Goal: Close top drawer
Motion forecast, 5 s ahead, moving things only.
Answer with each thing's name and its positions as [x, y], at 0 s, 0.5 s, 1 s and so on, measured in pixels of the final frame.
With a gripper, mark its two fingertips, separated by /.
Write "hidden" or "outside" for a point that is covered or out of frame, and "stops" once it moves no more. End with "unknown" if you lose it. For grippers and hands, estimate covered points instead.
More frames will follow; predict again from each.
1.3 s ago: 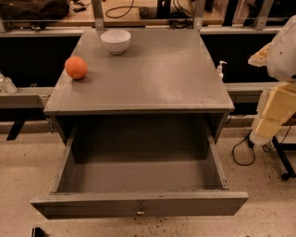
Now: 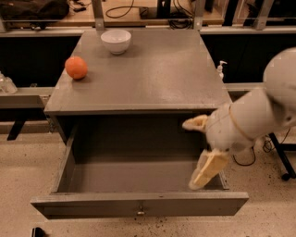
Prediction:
grey top drawer: [140, 167] [140, 167] [140, 167] [140, 167] [140, 167] [140, 165] [140, 162] [140, 157] [140, 156] [140, 155] [140, 151]
robot gripper with yellow fingers: [183, 125]/[192, 187] [182, 162]/[186, 195] [180, 198]/[181, 203] [176, 206]/[176, 212] [172, 214]/[172, 221] [168, 209]/[168, 214] [166, 201]/[166, 206] [164, 193]/[163, 198] [166, 191]/[166, 196] [172, 191]/[171, 196] [177, 182]/[176, 186]

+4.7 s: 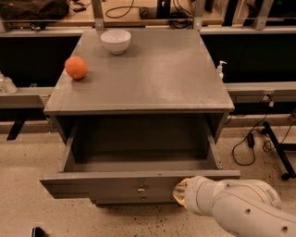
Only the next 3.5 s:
grey top drawer: [140, 155] [140, 150] [141, 146] [141, 142] [141, 139] [141, 137] [141, 133] [141, 133]
robot gripper with yellow fingers: [174, 190]/[174, 194] [176, 179]/[175, 184] [173, 172]/[172, 176] [173, 167]/[172, 171] [170, 163]/[169, 167] [168, 158]/[167, 162] [166, 153]/[164, 157] [163, 154]/[161, 159]

